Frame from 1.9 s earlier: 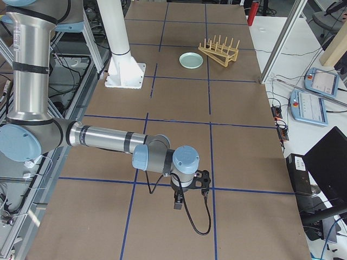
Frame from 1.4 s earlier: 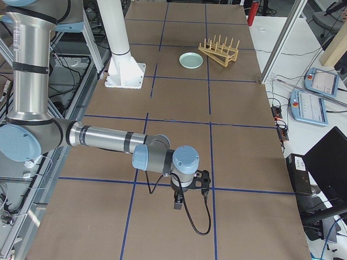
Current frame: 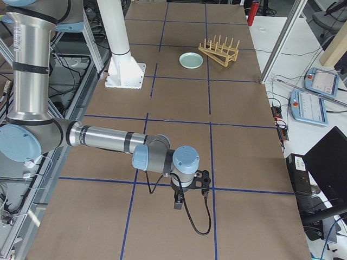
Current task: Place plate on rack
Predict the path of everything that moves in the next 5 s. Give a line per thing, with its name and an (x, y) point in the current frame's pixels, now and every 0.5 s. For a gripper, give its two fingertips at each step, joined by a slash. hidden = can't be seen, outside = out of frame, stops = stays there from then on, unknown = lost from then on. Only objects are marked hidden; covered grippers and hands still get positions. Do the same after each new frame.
pale green plate: (191, 61) (191, 61) (191, 61) (191, 61) (191, 61) (191, 61) (190, 60) (192, 57) (204, 42) (219, 29) (232, 20)
robot's left gripper: outside (206, 4)/(208, 8) (200, 29)/(202, 34) (189, 52)/(191, 59) (190, 61)/(192, 69) (188, 65)/(189, 72) (188, 68)/(188, 70) (190, 68)/(190, 68) (205, 47)/(205, 48) (224, 22)/(224, 21) (235, 13)/(236, 13)

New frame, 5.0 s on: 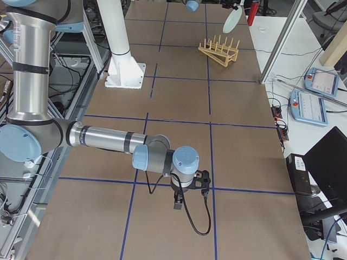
pale green plate: (233, 19) (233, 23) (234, 26) (235, 30) (234, 33) (232, 37) (231, 40) (231, 41) stops
robot's left gripper: (236, 13)/(237, 12) (240, 14)/(240, 13) (238, 18)/(238, 18) (238, 24)/(238, 24) (235, 29)/(235, 29) (233, 33)/(233, 33) (233, 35)/(233, 35) (233, 37)/(233, 36) (231, 36)/(235, 32) (226, 22)/(231, 19) (219, 11)/(221, 13)

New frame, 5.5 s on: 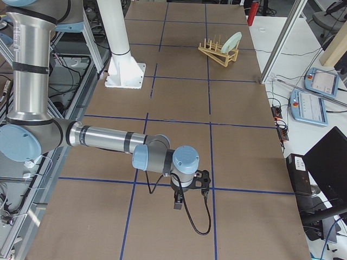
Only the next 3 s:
robot's left gripper: outside/(210, 5) outside outside stops

